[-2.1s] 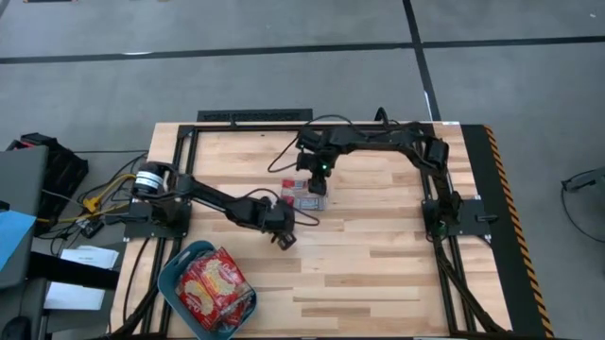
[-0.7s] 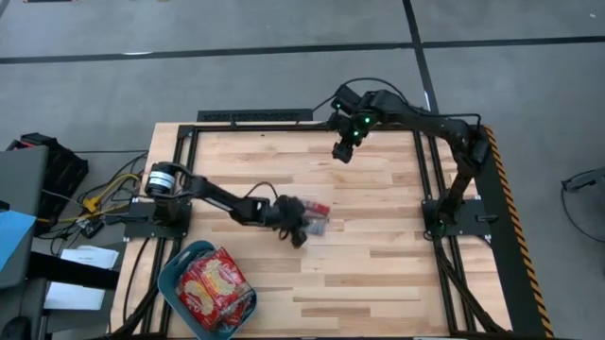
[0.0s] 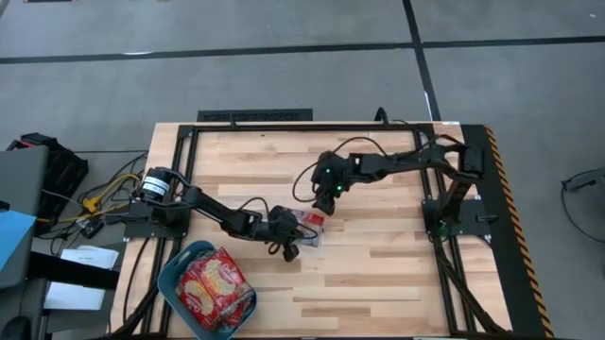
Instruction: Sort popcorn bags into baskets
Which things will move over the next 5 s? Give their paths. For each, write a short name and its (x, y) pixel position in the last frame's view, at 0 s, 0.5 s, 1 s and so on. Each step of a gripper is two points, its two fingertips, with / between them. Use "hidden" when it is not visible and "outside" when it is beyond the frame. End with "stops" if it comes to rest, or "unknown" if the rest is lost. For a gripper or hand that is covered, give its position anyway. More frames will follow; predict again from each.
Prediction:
red popcorn bag in clear wrapper: (301, 226) (301, 228) (301, 230) (302, 232) (296, 238) (261, 256) (227, 275) (207, 287) (211, 288) (214, 289) (216, 290)
robot's left gripper: (294, 239)/(294, 239) (295, 240)/(295, 240) (295, 237)/(295, 237) (296, 232)/(296, 232) (297, 226)/(297, 226) (271, 199)/(271, 199) (232, 180)/(232, 180) (228, 183)/(228, 183) (229, 186)/(229, 186) (222, 193)/(222, 193) (217, 178)/(217, 178)
robot's right gripper: (311, 207)/(315, 197) (307, 225)/(310, 216) (307, 236)/(310, 226) (311, 232)/(312, 229) (309, 225)/(309, 225) (287, 213)/(287, 213) (237, 242)/(237, 241) (222, 281)/(222, 280) (221, 286)/(223, 278) (247, 244)/(238, 236) (354, 140)/(343, 127)

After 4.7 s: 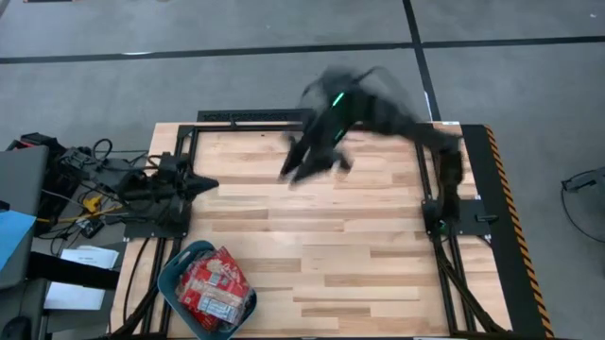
robot's left gripper: (219, 183)/(219, 183) (212, 170)/(212, 170) (222, 178)/(222, 178) (232, 185)/(232, 185) (232, 180)/(232, 180) (235, 183)/(235, 183) stops
robot's right gripper: (288, 193)/(277, 187) (381, 148)/(370, 134) (379, 163)/(372, 152) (410, 192)/(399, 180) (413, 189)/(407, 177) (384, 195)/(382, 185) (375, 198)/(375, 187) stops

